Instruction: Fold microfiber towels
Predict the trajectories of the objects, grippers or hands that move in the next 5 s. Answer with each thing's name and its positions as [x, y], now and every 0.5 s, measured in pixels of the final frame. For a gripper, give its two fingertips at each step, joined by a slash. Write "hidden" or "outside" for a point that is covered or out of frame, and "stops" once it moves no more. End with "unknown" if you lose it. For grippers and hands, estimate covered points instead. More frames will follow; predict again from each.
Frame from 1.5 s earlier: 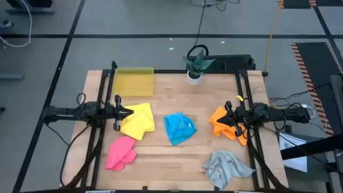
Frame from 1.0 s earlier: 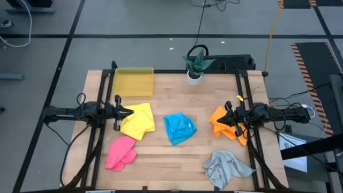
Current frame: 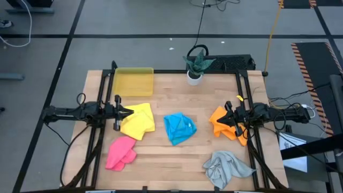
yellow microfiber towel: [138, 121] [138, 121] [138, 121] [138, 121] [138, 121] [138, 121] [138, 121] [138, 122] [138, 122] [148, 123] [167, 129]
robot's left gripper: [135, 112]/[135, 113] [135, 112]/[135, 113] [135, 112]/[135, 113] [135, 112]/[135, 113] [132, 109]/[132, 110] [137, 107]/[137, 108] [138, 107]/[140, 110] [139, 110]/[143, 113] [143, 114]/[144, 115] [157, 113]/[157, 114] [158, 113]/[158, 113]

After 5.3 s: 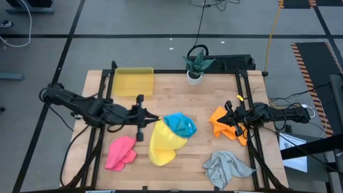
yellow microfiber towel: [165, 143] [162, 140] [162, 141] [162, 142] [162, 142] [162, 142] [162, 142] [162, 144] [165, 149] [173, 159] [170, 134]
robot's left gripper: [161, 117]/[161, 118] [160, 117]/[160, 117] [162, 120]/[162, 120] [161, 128]/[161, 129] [160, 130]/[160, 130] [155, 129]/[156, 130] [155, 129]/[156, 129] [156, 130]/[156, 130] [151, 138]/[151, 139] [137, 154]/[137, 154] [143, 121]/[143, 122]
robot's right gripper: [217, 122]/[217, 122] [217, 122]/[217, 122] [217, 122]/[217, 122] [219, 120]/[219, 120] [214, 121]/[214, 121] [193, 137]/[193, 135] [185, 156]/[185, 151] [176, 156]/[177, 154] [185, 146]/[185, 146] [206, 158]/[206, 158] [198, 130]/[198, 130]

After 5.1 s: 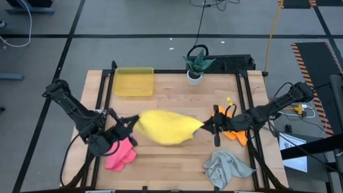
yellow microfiber towel: [169, 127] [172, 122] [175, 116] [176, 117] [175, 140] [171, 142] [171, 142] [183, 116] [179, 124] [175, 132] [171, 139]
robot's left gripper: [141, 114]/[141, 115] [139, 130]/[139, 131] [142, 121]/[142, 122] [147, 122]/[147, 123] [146, 150]/[146, 150] [144, 153]/[144, 153] [146, 143]/[146, 143] [152, 103]/[152, 103] [162, 106]/[162, 106] [152, 116]/[152, 117] [147, 118]/[148, 121]
robot's right gripper: [199, 125]/[199, 125] [209, 143]/[209, 143] [204, 131]/[204, 131] [206, 125]/[206, 125] [207, 158]/[207, 158] [202, 166]/[202, 166] [200, 159]/[200, 159] [212, 115]/[212, 115] [202, 151]/[202, 151] [184, 167]/[184, 167] [184, 159]/[182, 154]

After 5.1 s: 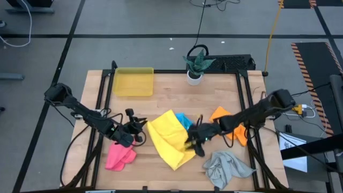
yellow microfiber towel: [171, 140] [171, 140] [174, 133] [174, 133] [172, 133] [175, 130] [180, 124] [179, 128] [177, 125] stops
blue microfiber towel: [180, 128] [180, 128] [188, 116] [205, 105] stops
robot's left gripper: [147, 118]/[148, 120] [148, 119]/[148, 120] [148, 119]/[148, 120] [149, 119]/[149, 120] [141, 105]/[144, 110] [152, 122]/[153, 128] [148, 109]/[150, 113] [164, 123]/[164, 125] [154, 116]/[154, 116] [164, 125]/[164, 125] [171, 132]/[171, 133]
robot's right gripper: [185, 148]/[185, 142] [184, 126]/[186, 121] [196, 112]/[196, 111] [222, 104]/[223, 103] [187, 120]/[189, 116] [179, 119]/[180, 118] [187, 122]/[187, 122] [187, 122]/[187, 122] [191, 119]/[191, 119] [184, 132]/[186, 128] [182, 136]/[183, 135]

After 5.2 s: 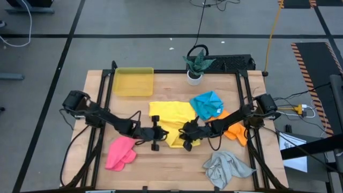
robot's left gripper: [168, 133]/[168, 133] [164, 138]/[164, 139] [161, 139]/[161, 140] [166, 139]/[166, 140] [180, 134]/[180, 140] [181, 132]/[180, 136] [176, 133]/[176, 133] [164, 144]/[164, 144] [158, 146]/[158, 146] [155, 157]/[154, 161] [155, 147]/[155, 152]
robot's right gripper: [179, 137]/[179, 137] [169, 144]/[169, 143] [172, 143]/[172, 139] [189, 135]/[190, 133] [189, 137]/[189, 135] [190, 141]/[191, 138] [191, 140]/[191, 139] [191, 141]/[191, 140] [190, 147]/[190, 143] [189, 148]/[188, 144] [191, 139]/[193, 136]

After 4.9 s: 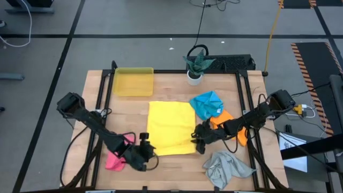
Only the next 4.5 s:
yellow microfiber towel: [171, 128] [171, 129] [171, 129] [171, 132] [171, 133] [171, 136] [170, 139] [170, 139] [167, 137] [165, 134]
robot's left gripper: [156, 148]/[155, 155] [150, 170]/[148, 173] [157, 159]/[156, 160] [151, 166]/[151, 167] [151, 171]/[151, 171] [151, 158]/[151, 158] [157, 153]/[157, 154] [155, 120]/[155, 120] [148, 112]/[148, 112] [150, 122]/[150, 122]
robot's right gripper: [191, 141]/[192, 138] [194, 155]/[194, 154] [188, 147]/[188, 147] [192, 154]/[192, 153] [193, 167]/[193, 166] [191, 145]/[191, 145] [187, 146]/[187, 146] [188, 121]/[188, 121] [189, 109]/[189, 109] [183, 128]/[183, 128]

